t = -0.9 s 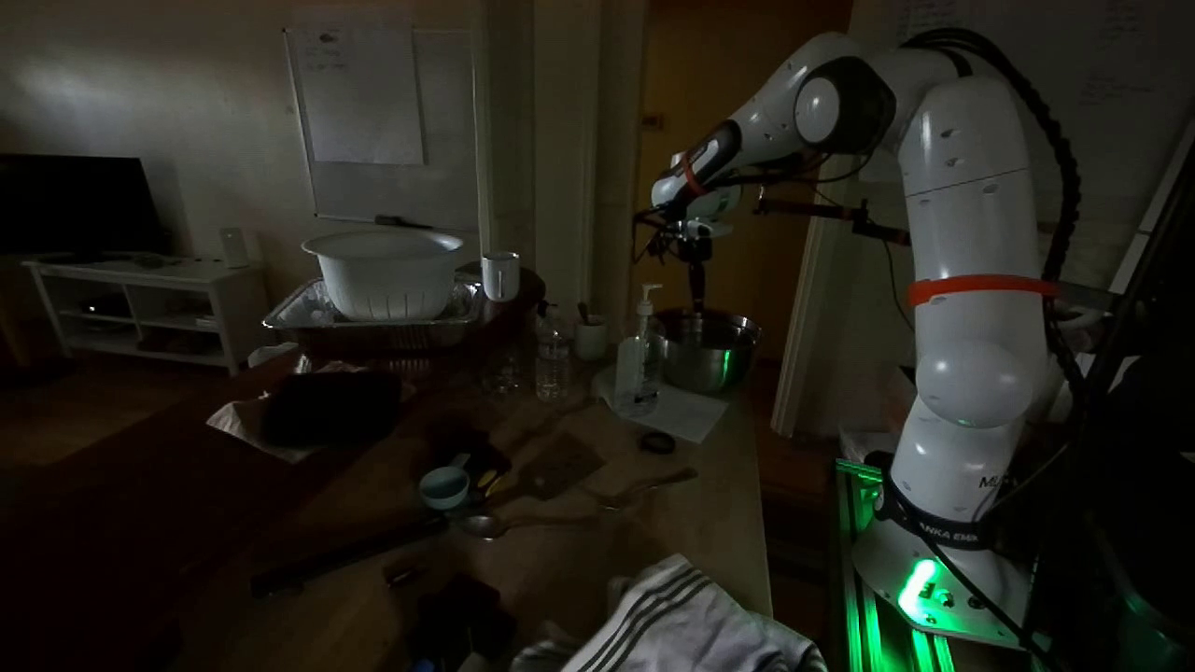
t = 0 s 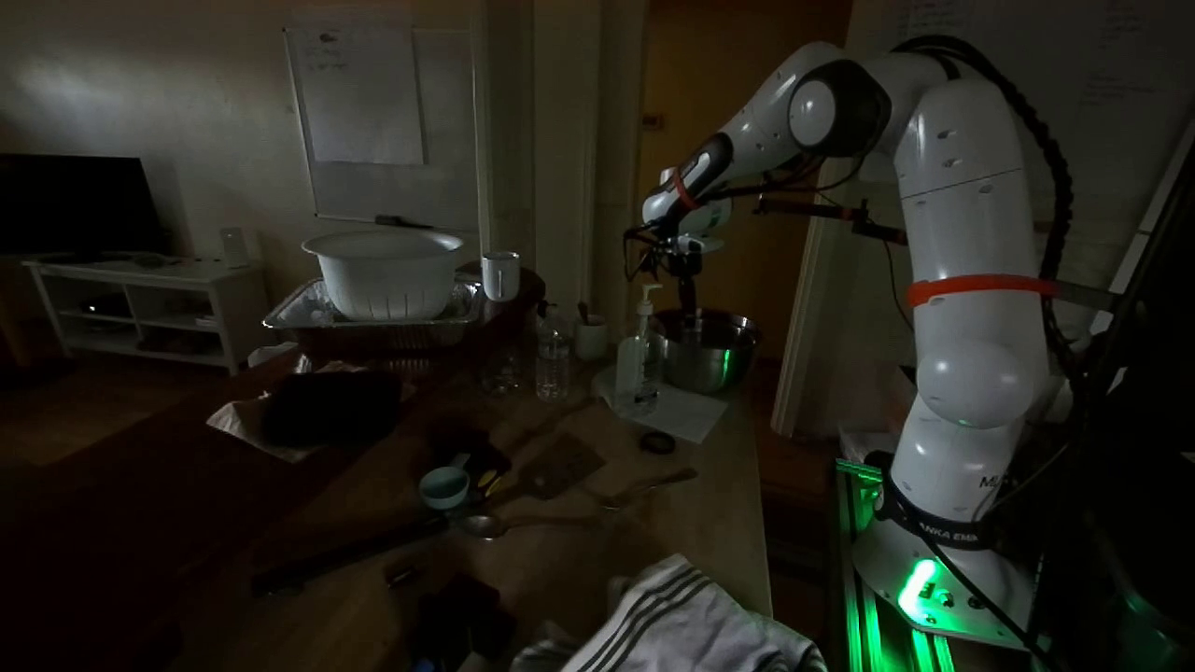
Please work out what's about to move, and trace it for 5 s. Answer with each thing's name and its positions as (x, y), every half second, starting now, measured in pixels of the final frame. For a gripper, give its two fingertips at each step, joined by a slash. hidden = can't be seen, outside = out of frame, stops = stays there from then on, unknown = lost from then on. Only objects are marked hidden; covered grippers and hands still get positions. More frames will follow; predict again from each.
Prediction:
stainless steel bowl: (706, 347) (706, 347) (704, 347) (704, 345) (702, 336) (702, 333) (701, 320) (698, 304) (693, 283) (691, 247) (668, 215)
gripper: (691, 326)/(688, 314) (691, 329)/(688, 322) (689, 325)/(688, 323) (696, 318)/(695, 317) (705, 303)/(705, 302) (706, 303)/(706, 302) (706, 289)/(705, 288) (707, 267)/(707, 266) (698, 249)/(698, 248) (699, 210)/(699, 209) (680, 162)/(679, 160)

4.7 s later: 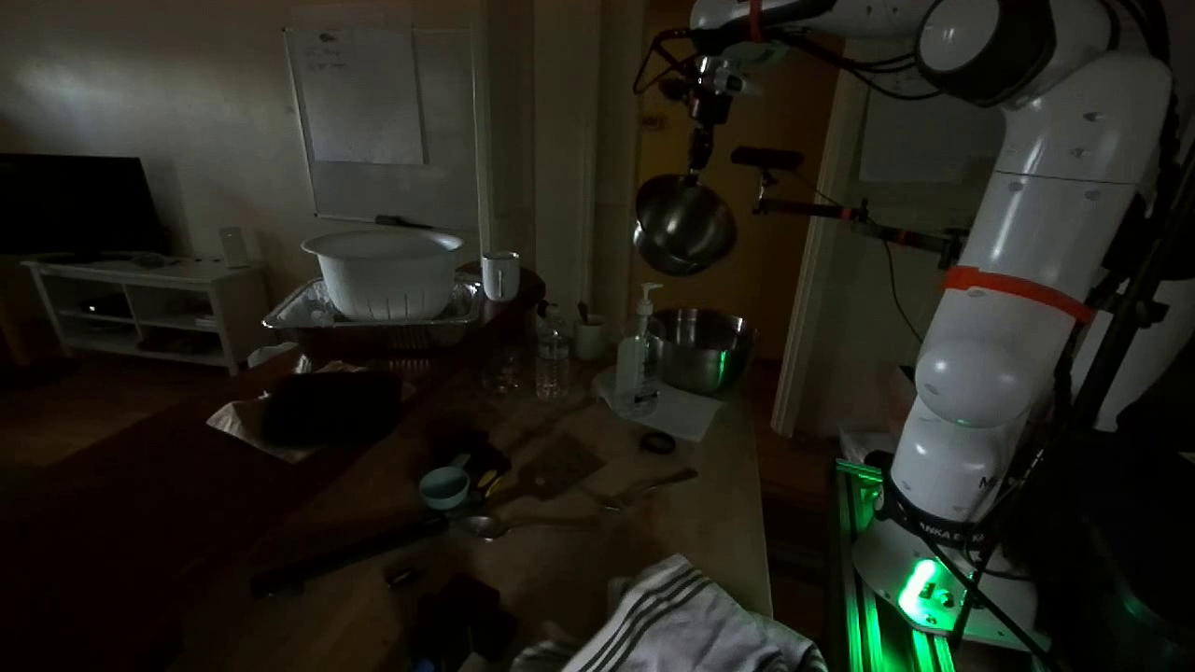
stainless steel bowl: (683, 224) (654, 207) (635, 217) (633, 259) (635, 264) (618, 308) (628, 353) (629, 387) (626, 400) (589, 434) (562, 447)
gripper: (692, 185)/(691, 184) (664, 149)/(663, 148) (618, 156)/(616, 155) (613, 207)/(610, 206) (613, 209)/(610, 208) (582, 250)/(578, 249) (584, 295)/(579, 295) (573, 341)/(568, 341) (570, 347)/(565, 347) (529, 386)/(524, 387) (500, 405)/(495, 406)

